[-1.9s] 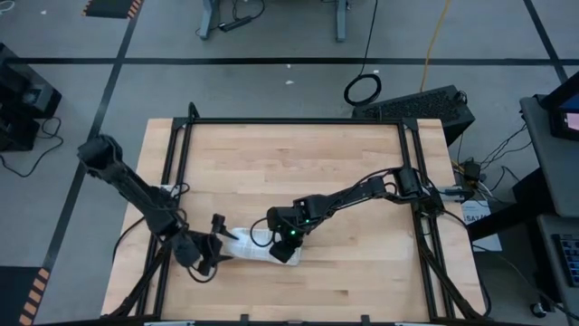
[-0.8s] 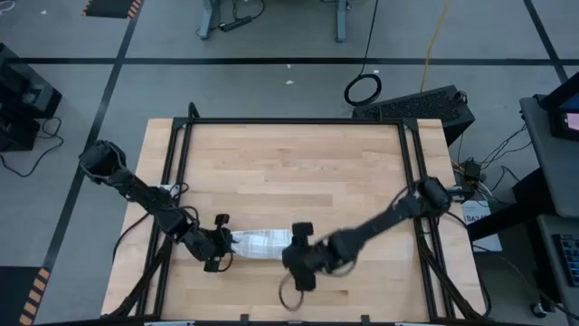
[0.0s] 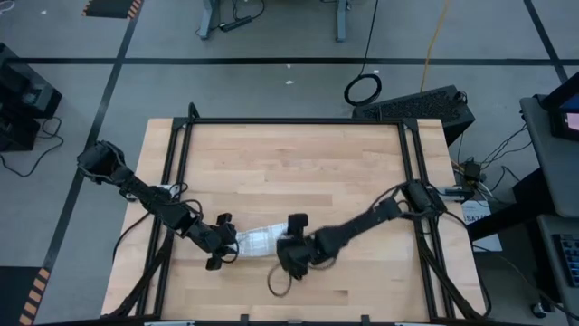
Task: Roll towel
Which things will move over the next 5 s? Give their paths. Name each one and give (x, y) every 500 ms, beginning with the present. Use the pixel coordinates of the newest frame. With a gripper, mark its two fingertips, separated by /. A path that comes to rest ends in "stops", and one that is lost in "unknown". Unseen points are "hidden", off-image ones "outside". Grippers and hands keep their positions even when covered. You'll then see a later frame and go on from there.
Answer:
robot's left gripper: (236, 247)/(235, 252) (229, 248)/(224, 263) (242, 228)/(240, 244) (242, 237)/(242, 238) (242, 239)/(242, 239) (243, 240)/(243, 241) (243, 240)/(243, 241) (243, 244)/(243, 245) (237, 246)/(236, 248) (233, 241)/(233, 241) (235, 243)/(235, 243)
robot's right gripper: (285, 247)/(286, 233) (282, 243)/(282, 230) (281, 240)/(282, 228) (281, 249)/(282, 238) (250, 246)/(251, 232) (245, 242)/(245, 241) (244, 242)/(244, 242) (247, 244)/(247, 244) (247, 245)/(247, 245) (247, 246)/(247, 246) (256, 251)/(256, 251)

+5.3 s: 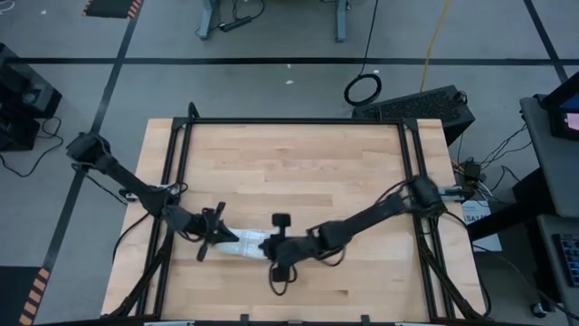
robot's left gripper: (238, 241)/(238, 242) (236, 220)/(236, 221) (243, 199)/(243, 200) (244, 191)/(244, 192) (243, 188)/(243, 188) (240, 186)/(240, 186) (236, 191)/(236, 191) (231, 196)/(231, 196) (227, 195)/(227, 195) (227, 196)/(227, 196) (228, 190)/(228, 190)
robot's right gripper: (258, 246)/(258, 246) (298, 212)/(298, 212) (318, 221)/(318, 221) (332, 205)/(332, 205) (336, 194)/(336, 194) (344, 195)/(344, 195) (351, 203)/(351, 203) (357, 202)/(357, 202) (363, 203)/(363, 203) (363, 194)/(363, 194) (362, 191)/(362, 191)

